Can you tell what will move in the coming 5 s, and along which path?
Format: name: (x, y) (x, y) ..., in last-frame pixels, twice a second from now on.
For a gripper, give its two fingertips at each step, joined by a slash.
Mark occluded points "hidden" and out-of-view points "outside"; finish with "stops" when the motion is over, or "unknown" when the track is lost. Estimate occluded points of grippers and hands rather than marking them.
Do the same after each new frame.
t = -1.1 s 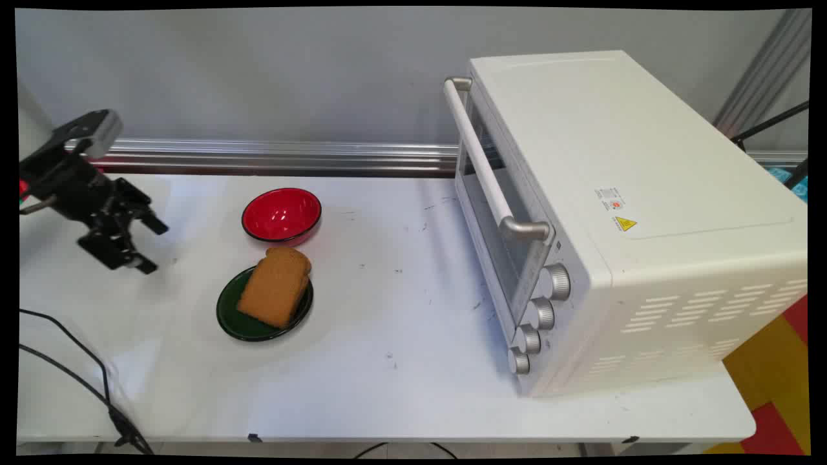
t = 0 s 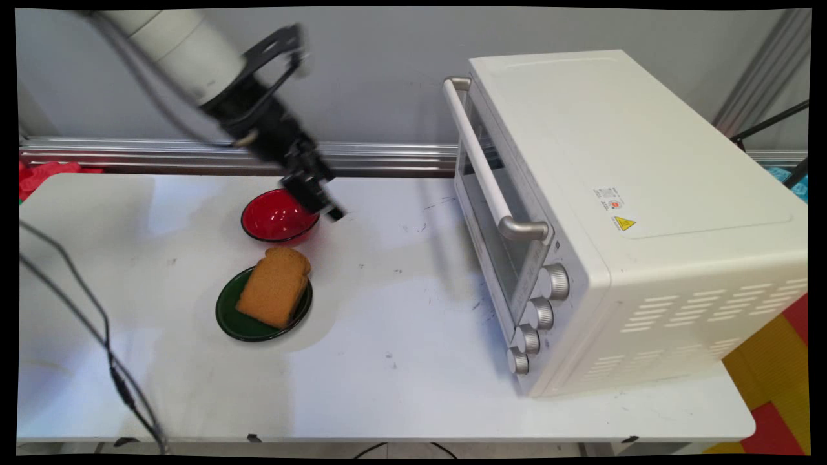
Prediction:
white oven door with glass window: (498, 205) (498, 205) (498, 205) (498, 205) (498, 205) (498, 205) (498, 205) (498, 205) (488, 208) (467, 214) (451, 220)
black robot gripper: (339, 217)/(331, 178) (389, 186)/(378, 147) (439, 155)/(426, 115) (486, 127)/(471, 86) (488, 127)/(476, 98) (491, 128)/(480, 109) (493, 138)/(485, 124) (496, 149)/(489, 139) (481, 165)/(476, 155) (446, 176)/(442, 167) (422, 192)/(419, 183)

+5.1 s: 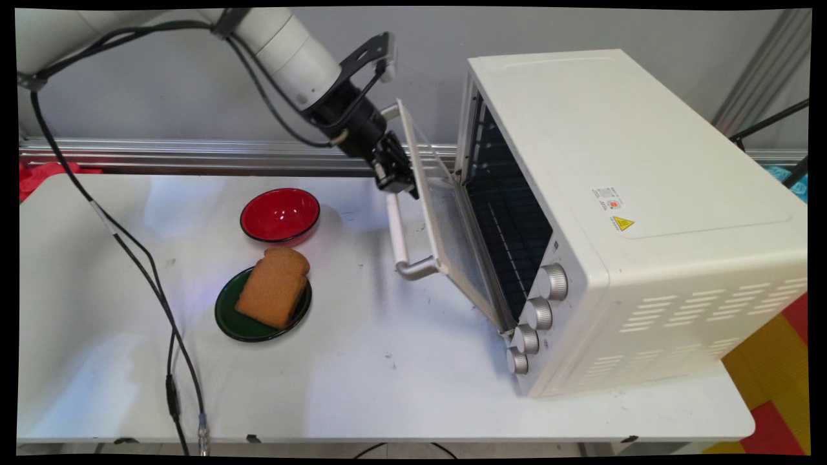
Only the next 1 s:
white oven door with glass window: (447, 222) (433, 233) (420, 242)
black robot gripper: (416, 196)/(413, 187) (391, 216)/(389, 206) (370, 232)/(368, 222)

